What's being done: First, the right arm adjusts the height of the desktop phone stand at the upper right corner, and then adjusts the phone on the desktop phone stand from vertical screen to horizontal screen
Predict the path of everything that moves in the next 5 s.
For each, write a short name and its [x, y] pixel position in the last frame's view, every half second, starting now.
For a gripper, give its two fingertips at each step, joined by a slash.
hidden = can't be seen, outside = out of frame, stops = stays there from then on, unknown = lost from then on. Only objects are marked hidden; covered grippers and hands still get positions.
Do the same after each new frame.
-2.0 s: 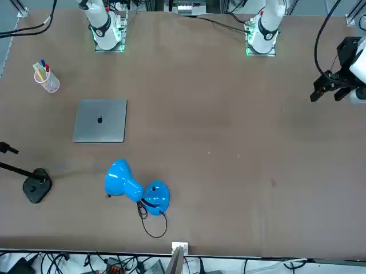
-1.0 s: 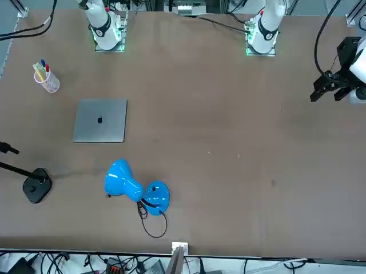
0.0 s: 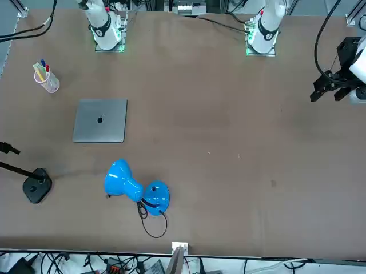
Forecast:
left gripper: outside outside outside [24, 154]/[9, 168] [28, 155]/[13, 169] [31, 156]/[17, 170] [34, 158]/[21, 172] [36, 160]/[24, 174] [36, 161]/[24, 174] [36, 164]/[26, 175] [37, 167]/[28, 175]

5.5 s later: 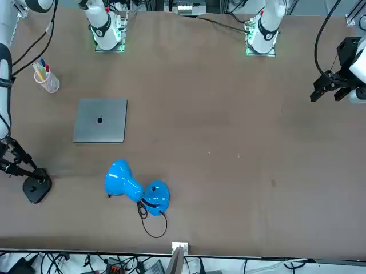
left gripper: [37, 168]/[29, 175] [37, 168]/[28, 175] [37, 168]/[28, 175] [38, 167]/[29, 175] [41, 166]/[33, 176] [15, 144]/[13, 172] [8, 138]/[8, 171] stops

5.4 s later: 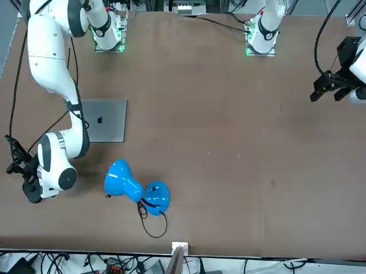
left gripper: [6, 136]/[8, 172] [5, 137]/[7, 172] [5, 137]/[7, 172] [6, 138]/[8, 173] [8, 138]/[10, 173] [9, 139]/[11, 174] [10, 140]/[11, 175] [13, 141]/[12, 174] [19, 146]/[17, 173] [26, 150]/[23, 172] [29, 151]/[28, 171]

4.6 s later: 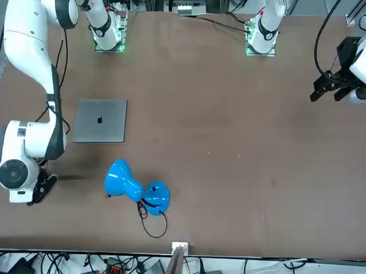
left gripper: [27, 151]/[24, 171] [30, 151]/[29, 171] [33, 152]/[34, 170] [35, 152]/[39, 170] [33, 150]/[41, 169] [31, 150]/[41, 170] [31, 151]/[42, 171] [30, 152]/[42, 172] [30, 151]/[42, 172] [38, 154]/[46, 171] [42, 160]/[38, 175]

